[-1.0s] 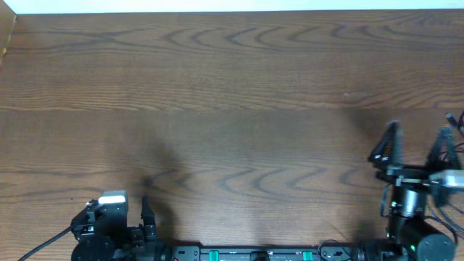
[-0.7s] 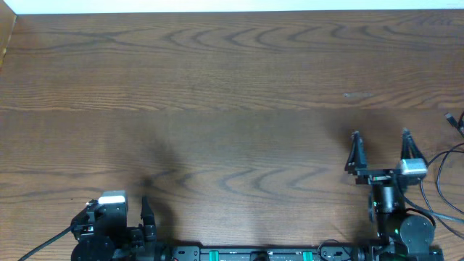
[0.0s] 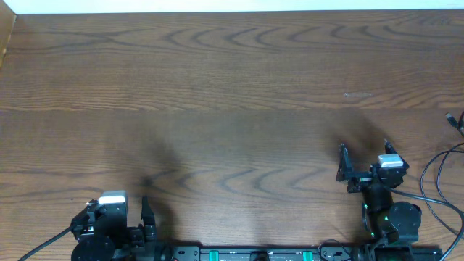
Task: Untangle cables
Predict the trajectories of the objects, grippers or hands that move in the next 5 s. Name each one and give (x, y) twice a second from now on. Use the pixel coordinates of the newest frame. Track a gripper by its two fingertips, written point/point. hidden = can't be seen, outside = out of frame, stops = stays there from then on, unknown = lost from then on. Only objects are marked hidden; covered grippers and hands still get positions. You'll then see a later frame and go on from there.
robot's left gripper: (96, 200)/(144, 198) (96, 200)/(144, 198) (97, 184)/(146, 183) (153, 130)/(197, 152) (161, 139)/(199, 156) (162, 145)/(198, 159) stops

